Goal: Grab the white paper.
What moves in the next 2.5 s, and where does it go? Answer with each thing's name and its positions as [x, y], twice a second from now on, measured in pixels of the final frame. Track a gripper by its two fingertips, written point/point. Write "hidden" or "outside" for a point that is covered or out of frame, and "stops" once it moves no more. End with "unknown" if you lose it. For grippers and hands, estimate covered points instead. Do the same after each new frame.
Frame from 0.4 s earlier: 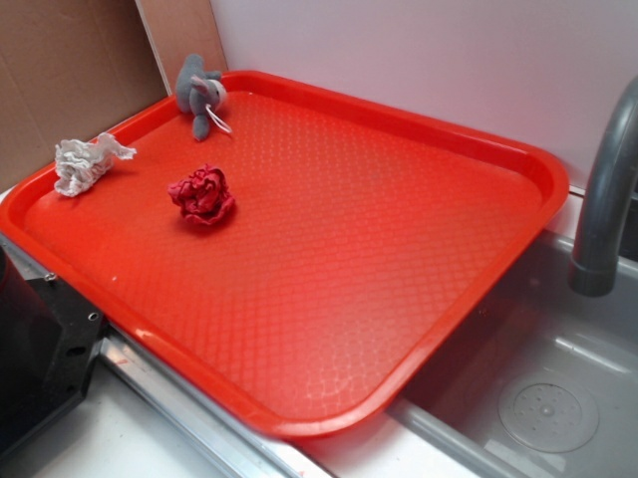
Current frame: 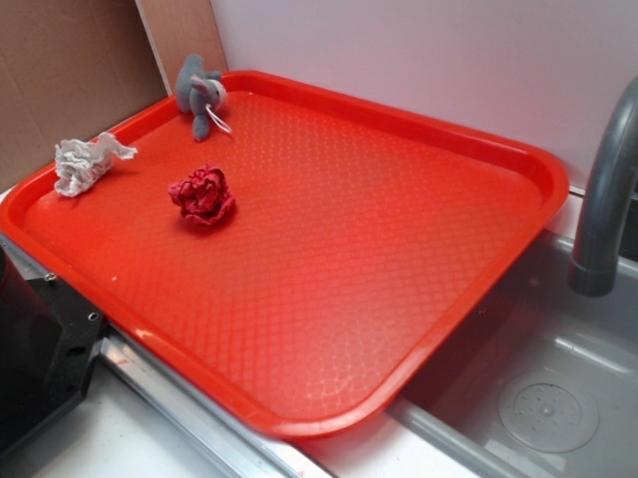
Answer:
crumpled white paper: [88, 162] [88, 162] [88, 162] [96, 160] [102, 139] [107, 89]
robot's right gripper: outside [71, 77]/[138, 72] [49, 141]/[118, 120] [47, 179]/[113, 159] [78, 174]/[126, 161] [106, 103]/[132, 103]

